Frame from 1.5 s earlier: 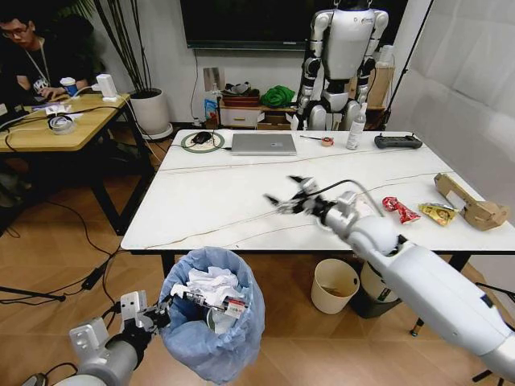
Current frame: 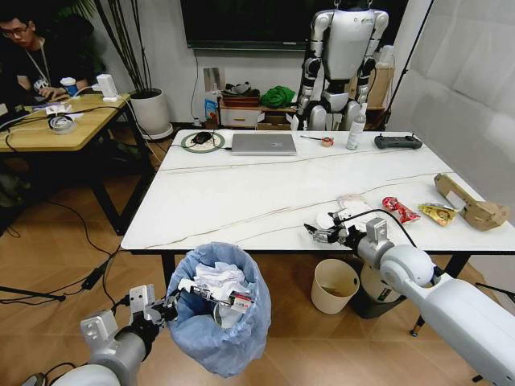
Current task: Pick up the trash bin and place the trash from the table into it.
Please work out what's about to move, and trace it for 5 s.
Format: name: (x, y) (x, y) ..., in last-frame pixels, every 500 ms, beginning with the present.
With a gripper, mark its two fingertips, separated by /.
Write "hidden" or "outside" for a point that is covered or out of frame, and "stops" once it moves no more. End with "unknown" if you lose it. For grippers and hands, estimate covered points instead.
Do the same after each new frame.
trash bin with blue liner: (219, 307) (219, 308) (219, 309) (221, 311) (226, 311) (226, 311) (225, 311) (224, 318) (219, 316) (218, 320) (220, 330)
white plastic cup lid: (328, 220) (327, 217) (326, 215) (311, 214) (249, 221) (224, 249) (209, 317) (207, 324) (202, 322) (201, 327) (204, 338)
robot's left gripper: (179, 289)/(179, 289) (177, 288)/(178, 288) (178, 289)/(178, 289) (179, 291)/(179, 291) (184, 293)/(184, 293) (184, 293)/(184, 293) (183, 293)/(183, 293) (182, 299)/(183, 299) (174, 301)/(174, 301) (178, 304)/(179, 304) (178, 315)/(178, 315)
robot's right gripper: (328, 215)/(307, 225) (322, 217)/(308, 223) (319, 222)/(318, 223) (313, 214)/(313, 214) (237, 234)/(237, 234) (209, 272)/(209, 272) (218, 268)/(217, 283) (235, 232)/(228, 265) (333, 179)/(310, 189) (408, 224)/(380, 230) (405, 248)/(377, 252)

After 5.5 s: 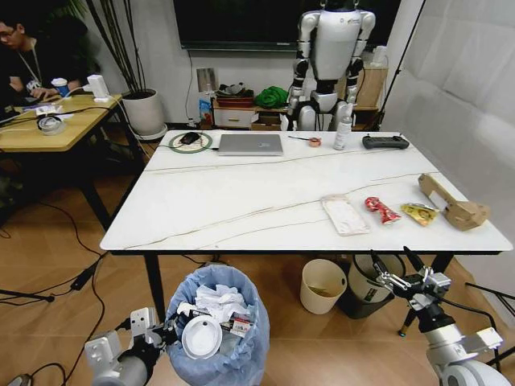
trash bin with blue liner: (218, 328) (219, 328) (217, 328) (211, 329) (207, 328) (205, 325) (205, 323) (205, 322) (205, 322) (206, 322) (211, 323)
white plastic cup lid: (202, 337) (203, 336) (201, 337) (195, 339) (191, 338) (189, 335) (190, 333) (190, 331) (190, 331) (191, 331) (195, 331)
flat white plastic package: (345, 215) (320, 215) (305, 214) (299, 214) (299, 214) (299, 214) (299, 214) (299, 213) (300, 212) (299, 211) (295, 207)
yellow snack wrapper: (420, 213) (394, 213) (379, 213) (373, 212) stops
crushed red can: (382, 210) (357, 210) (342, 209) (336, 209) stops
robot's left gripper: (177, 313)/(177, 313) (178, 312)/(178, 312) (179, 314)/(179, 314) (168, 317)/(168, 317) (165, 315)/(165, 315) (163, 313)/(163, 313) (163, 311)/(163, 311) (164, 310)/(164, 310) (164, 310)/(164, 310) (165, 310)/(165, 310) (169, 310)/(170, 310)
robot's right gripper: (403, 249)/(375, 253) (404, 248)/(376, 252) (388, 241)/(360, 252) (341, 210)/(314, 224) (329, 209)/(305, 225) (324, 213)/(299, 226) (320, 215)/(296, 228) (321, 212)/(297, 225) (318, 213)/(300, 223) (311, 216)/(306, 219) (305, 216)/(305, 216)

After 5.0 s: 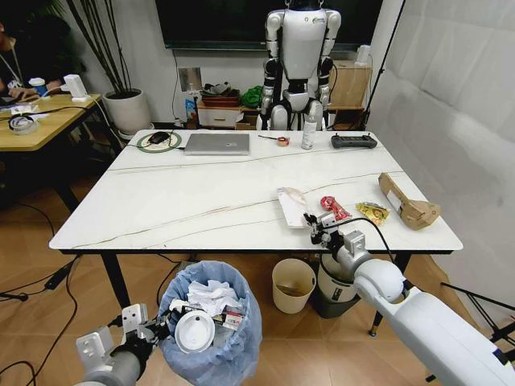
trash bin with blue liner: (211, 323) (215, 322) (214, 321) (213, 321) (214, 319) (212, 317) (210, 313) (211, 311) (212, 311) stops
white plastic cup lid: (195, 331) (198, 331) (197, 329) (196, 327) (197, 325) (195, 322) (194, 319) (195, 317) stops
flat white plastic package: (295, 207) (270, 192) (237, 223) (205, 258) (200, 265) (209, 266) (206, 270) (204, 275) (204, 286) (207, 292) (209, 296)
robot's left gripper: (169, 310)/(170, 310) (173, 309)/(173, 309) (172, 307)/(172, 307) (171, 305)/(172, 305) (172, 302)/(172, 302) (170, 301)/(170, 301) (169, 297)/(170, 297) (170, 295)/(170, 295) (170, 295)/(171, 295) (173, 295)/(173, 295) (176, 297)/(176, 297)
robot's right gripper: (305, 216)/(305, 216) (287, 205)/(287, 205) (256, 236)/(256, 236) (232, 266)/(232, 266) (223, 271)/(223, 271) (234, 270)/(234, 271) (233, 278)/(233, 279) (232, 275)/(231, 278) (233, 268)/(230, 284) (248, 258)/(239, 295) (265, 236)/(252, 272)

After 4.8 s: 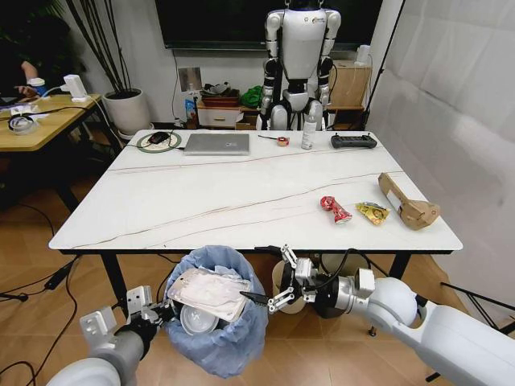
trash bin with blue liner: (216, 310) (215, 315) (212, 312) (209, 309) (208, 307) (208, 306) (208, 306) (209, 306) (211, 306) (220, 306) (230, 306)
white plastic cup lid: (200, 314) (198, 322) (195, 318) (193, 315) (192, 314) (192, 313) (192, 312) (193, 312) (194, 313) (202, 312) (213, 310)
flat white plastic package: (209, 294) (208, 300) (205, 297) (202, 294) (201, 292) (201, 292) (201, 291) (202, 292) (203, 293) (213, 291) (223, 291)
yellow snack wrapper: (373, 212) (373, 212) (373, 212) (373, 212) (373, 212) (373, 212) (373, 211) (369, 209) (366, 206) (321, 183) (250, 219)
robot's left gripper: (176, 295)/(176, 295) (175, 300)/(175, 300) (167, 298)/(167, 298) (166, 295)/(167, 295) (167, 294)/(167, 294) (167, 293)/(167, 293) (167, 293)/(167, 293) (167, 292)/(167, 292) (169, 293)/(169, 293) (177, 293)/(178, 293) (192, 289)/(192, 289)
robot's right gripper: (257, 250)/(246, 290) (312, 194)/(288, 213) (349, 188)/(322, 195) (373, 193)/(347, 199) (387, 197)/(361, 202) (387, 203)/(362, 207) (385, 206)/(362, 211) (377, 207)/(367, 209) (372, 207)/(372, 207) (338, 173)/(338, 173) (260, 219)/(260, 219)

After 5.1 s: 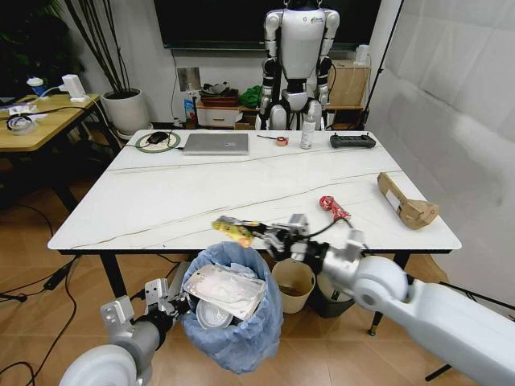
trash bin with blue liner: (232, 306) (231, 305) (229, 301) (229, 300) (228, 301) (223, 301) (217, 303) (214, 303) (211, 304) stops
white plastic cup lid: (215, 310) (214, 309) (212, 305) (211, 305) (210, 306) (205, 307) (199, 308) (197, 309) (194, 310) stops
flat white plastic package: (225, 291) (224, 290) (222, 286) (222, 286) (220, 287) (215, 288) (208, 289) (205, 290) (203, 291) stops
yellow snack wrapper: (235, 230) (223, 245) (231, 255) (232, 258) (232, 261) (227, 262) (221, 263) (218, 264) (216, 265) stops
robot's left gripper: (192, 289)/(192, 289) (192, 287)/(192, 287) (189, 284)/(189, 284) (189, 284)/(190, 284) (187, 284)/(187, 284) (182, 287)/(182, 287) (172, 289)/(172, 289) stops
robot's right gripper: (245, 225)/(245, 225) (234, 241)/(233, 241) (242, 247)/(242, 247) (245, 245)/(242, 250) (255, 238)/(244, 255) (291, 197)/(270, 217) (321, 180)/(296, 192) (342, 192)/(318, 198) (351, 203)/(328, 207) (349, 210)/(328, 214) (343, 212)/(330, 215)

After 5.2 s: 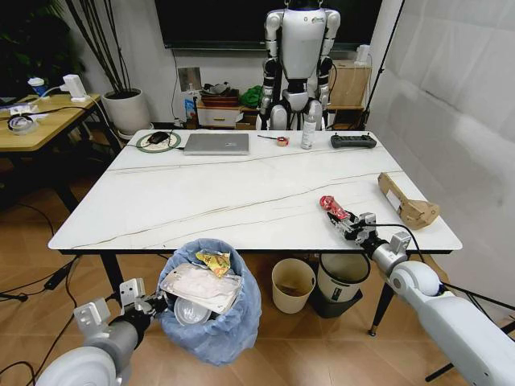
trash bin with blue liner: (210, 301) (219, 302) (228, 302) (226, 300) (224, 296) stops
white plastic cup lid: (193, 306) (202, 306) (211, 306) (209, 303) (206, 300) stops
flat white plastic package: (202, 288) (211, 288) (220, 288) stops
yellow snack wrapper: (214, 262) (224, 263) (234, 263) stops
crushed red can: (335, 209) (303, 201) (262, 201) (218, 233) (209, 253) (205, 248) (195, 253) (201, 261) (212, 269) (215, 271) (225, 267)
robot's left gripper: (168, 287)/(168, 287) (171, 287)/(171, 287) (188, 286)/(188, 286) (187, 282)/(188, 282) (184, 277)/(184, 277) stops
robot's right gripper: (341, 212)/(331, 214) (328, 200)/(319, 204) (270, 199)/(262, 209) (228, 232)/(221, 245) (219, 250)/(211, 265) (223, 251)/(216, 267) (196, 252)/(188, 271) (220, 255)/(214, 272) (224, 266)/(218, 283) (226, 269)/(221, 285) (229, 259)/(218, 290)

